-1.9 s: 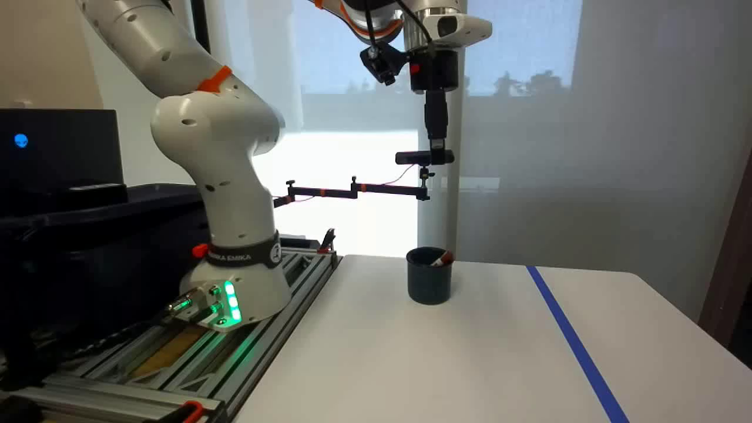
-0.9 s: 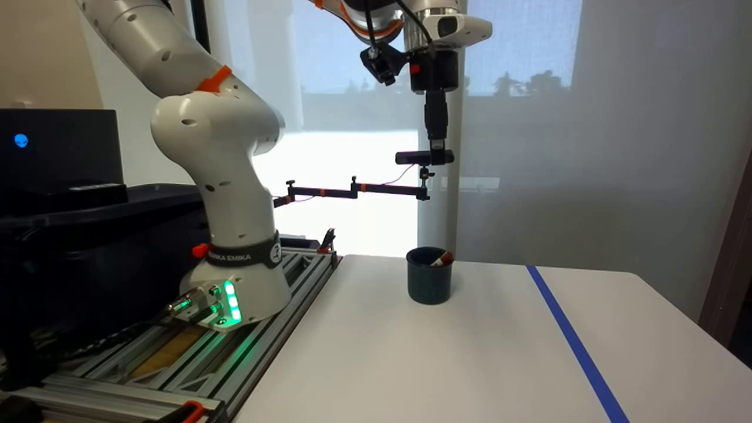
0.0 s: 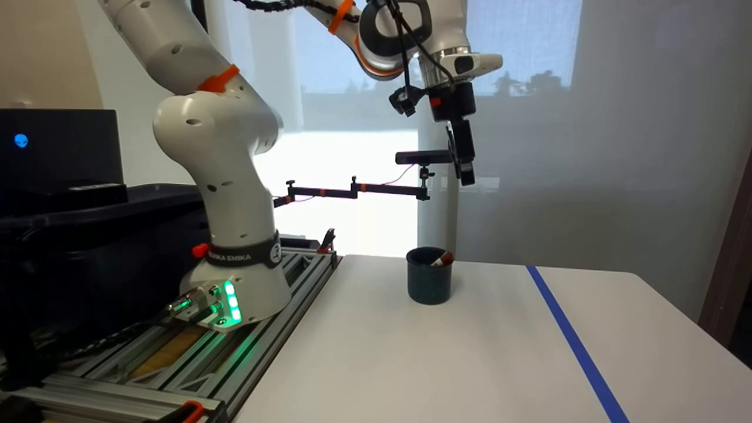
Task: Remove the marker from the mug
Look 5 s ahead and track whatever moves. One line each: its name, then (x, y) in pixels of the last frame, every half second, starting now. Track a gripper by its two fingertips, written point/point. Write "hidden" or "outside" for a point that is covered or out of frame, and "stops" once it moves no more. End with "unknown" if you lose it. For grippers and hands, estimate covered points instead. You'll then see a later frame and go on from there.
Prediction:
gripper: (469, 184)/(462, 178) (463, 198)/(459, 194) (458, 219)/(452, 211) (456, 234)/(448, 222) (455, 243)/(446, 230) (457, 248)/(447, 234) (454, 253)/(445, 240) (448, 259)/(439, 244) (455, 258)/(448, 244) (451, 262)/(447, 252) (453, 261)/(450, 252)

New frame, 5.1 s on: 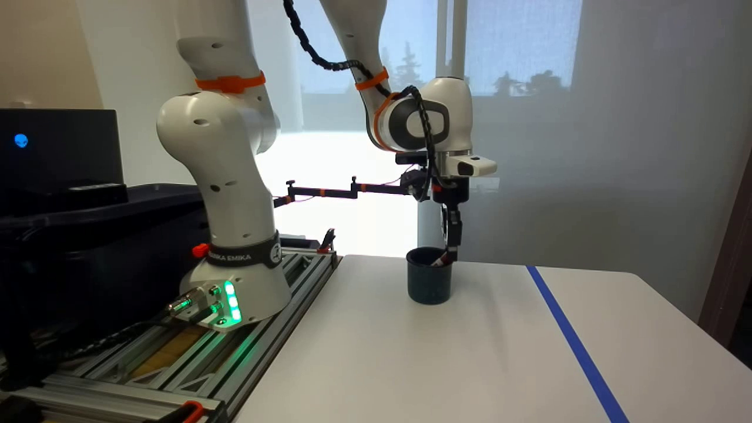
red and white marker: (434, 273) (434, 271) (434, 262) (437, 237) (446, 249) (441, 289) (441, 310) (446, 316) (453, 320) (458, 345) (466, 376)
gripper: (453, 260)/(450, 253) (454, 258)/(452, 254) (454, 249)/(452, 246) (454, 221)/(453, 218) (471, 230)/(470, 227) (460, 284)/(460, 280) (460, 316)/(458, 310) (481, 314)/(478, 308) (480, 310)/(477, 304) (482, 322)/(471, 303) (492, 306)/(475, 283)

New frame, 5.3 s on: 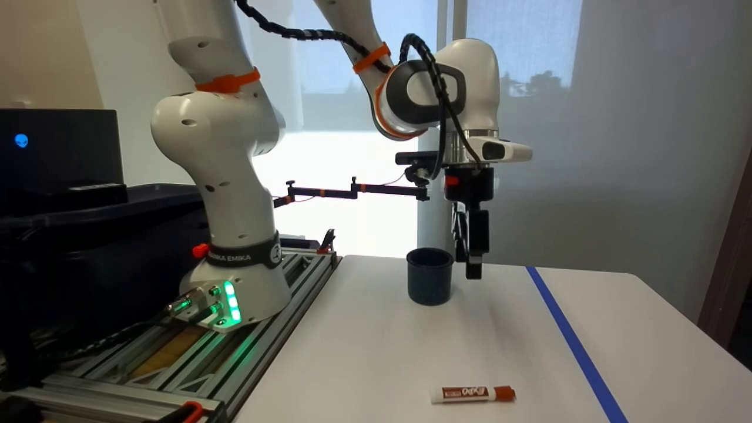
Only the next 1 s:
gripper: (475, 277)/(463, 262) (451, 251)/(444, 239) (450, 251)/(443, 239)

